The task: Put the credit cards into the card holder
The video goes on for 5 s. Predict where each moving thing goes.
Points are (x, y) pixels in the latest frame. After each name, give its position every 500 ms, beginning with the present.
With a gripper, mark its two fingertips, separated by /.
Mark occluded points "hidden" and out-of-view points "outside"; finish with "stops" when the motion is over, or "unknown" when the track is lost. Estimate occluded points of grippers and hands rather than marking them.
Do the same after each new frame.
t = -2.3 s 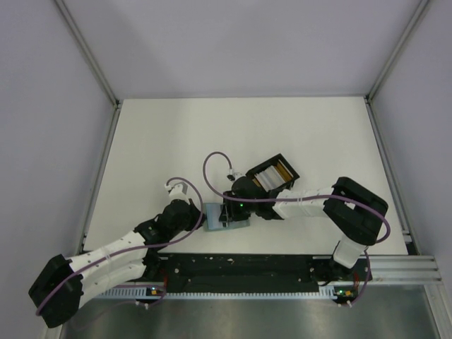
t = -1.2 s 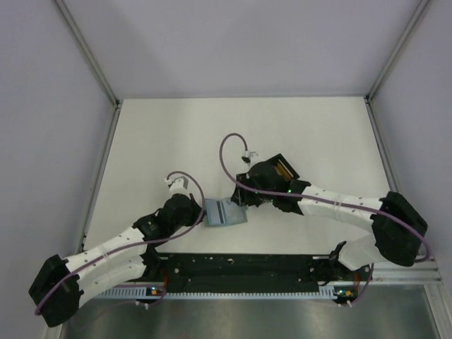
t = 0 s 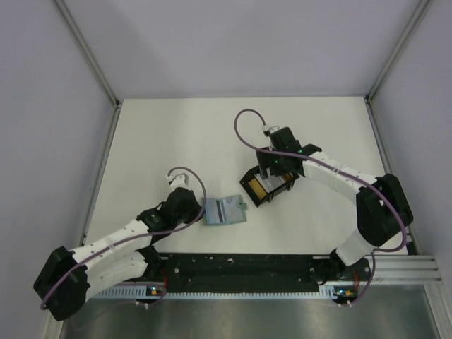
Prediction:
black card tray: (269, 182) (269, 182) (268, 183) (263, 186) stops
gold credit card: (285, 174) (285, 174) (283, 175) (278, 178) stops
robot's right gripper: (262, 174)/(280, 169) (261, 174)/(278, 170) (259, 175)/(276, 171) (260, 177)/(271, 175) (266, 178)/(268, 177) (267, 176)/(267, 176) (270, 176)/(270, 176) (268, 176)/(268, 176) (267, 177)/(267, 177) (264, 178)/(274, 178) (265, 178)/(272, 178)

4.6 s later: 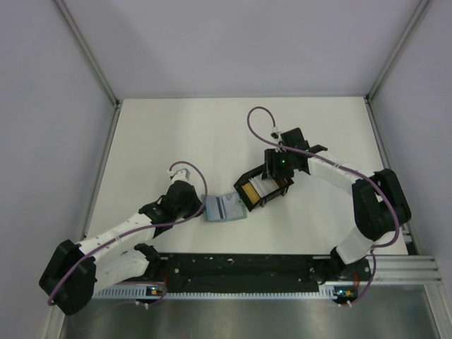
gold credit card: (278, 179) (277, 179) (276, 179) (276, 179) (276, 179) (276, 179) (277, 179) (278, 179) (280, 179) (276, 167) (244, 186)
robot's right gripper: (263, 178)/(274, 177) (266, 179)/(271, 178) (269, 177)/(269, 177) (266, 177)/(273, 176) (268, 179)/(271, 178) (272, 176)/(273, 176) (276, 176)/(277, 176) (278, 180)/(279, 179) (282, 181)/(282, 181) (276, 164)/(276, 164) (243, 185)/(243, 185)

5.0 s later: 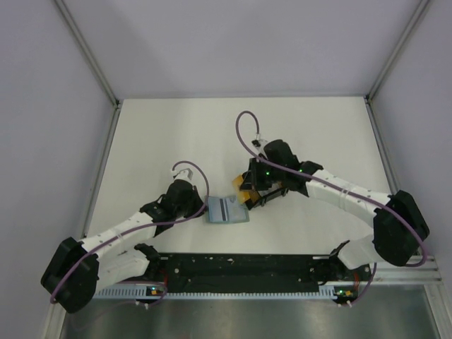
gold credit card: (241, 189) (228, 195) (216, 201) (216, 202) (215, 202) (212, 200) (211, 202) (212, 203) (215, 203) (219, 203) (215, 201)
robot's right gripper: (240, 188)/(240, 188) (224, 201)/(224, 201) (214, 200)/(214, 200) (216, 200)/(216, 200) (215, 202)/(215, 202) (211, 197)/(211, 197) (212, 202)/(212, 202) (213, 203)/(213, 203) (212, 202)/(212, 202) (220, 203)/(220, 203) (213, 200)/(213, 200)

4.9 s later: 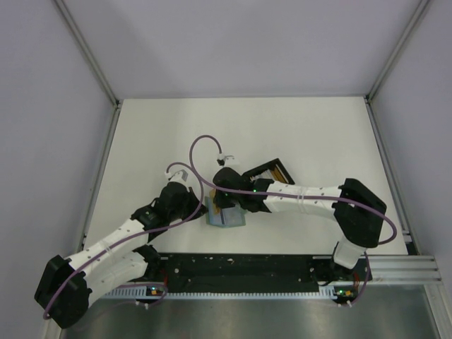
gold credit card: (215, 201) (213, 202) (218, 203) (217, 202) (218, 203) (225, 207) stops
robot's left gripper: (207, 209)/(207, 209) (207, 209)/(207, 209) (206, 210)/(206, 210) (202, 213)/(202, 213) stops
robot's right gripper: (214, 200)/(214, 200) (212, 202)/(212, 202) (219, 203)/(219, 203) (220, 202)/(220, 202) (213, 196)/(213, 196) (226, 206)/(226, 206) (227, 211)/(227, 211) (225, 209)/(225, 209) stops

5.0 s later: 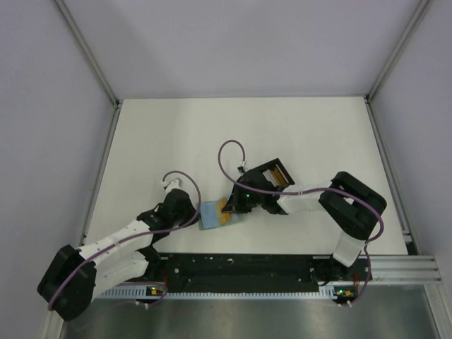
gold credit card: (227, 210) (226, 210) (225, 209) (224, 207) (224, 208) (224, 211) (222, 213) (215, 216) stops
robot's right gripper: (222, 211)/(222, 211) (221, 211)/(221, 211) (220, 207)/(220, 207) (221, 206)/(221, 206) (218, 208)/(218, 208) (218, 211)/(223, 212) (219, 210)/(226, 210) (215, 217)/(219, 216) (214, 218)/(216, 218) stops

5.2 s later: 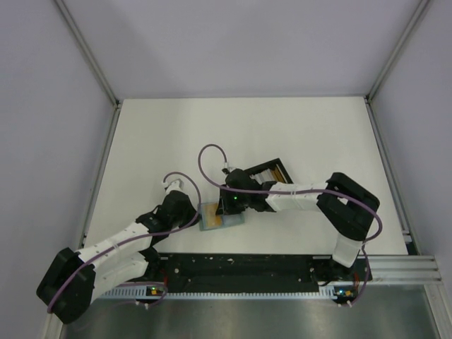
light blue card holder: (221, 215) (222, 215) (222, 215) (222, 215) (222, 215) (220, 215) (219, 215) (212, 211) stops
gold credit card: (214, 215) (215, 215) (215, 215) (215, 215) (215, 215) (213, 216) (211, 216) (204, 212) stops
robot's left gripper: (200, 216)/(200, 216) (201, 217)/(201, 217) (201, 216)/(201, 216) (201, 216)/(201, 216) (200, 217)/(200, 217) (200, 217)/(200, 217) (198, 216)/(198, 216) (193, 209)/(193, 209) (195, 206)/(195, 206) stops
robot's right gripper: (216, 213)/(219, 213) (209, 209)/(210, 209) (216, 215)/(216, 215) (221, 209)/(224, 209) (212, 214)/(219, 213) (212, 216)/(218, 215) (211, 216)/(218, 214) (229, 206)/(236, 200) (230, 210)/(234, 201) (229, 217)/(231, 207) (228, 215)/(229, 211)

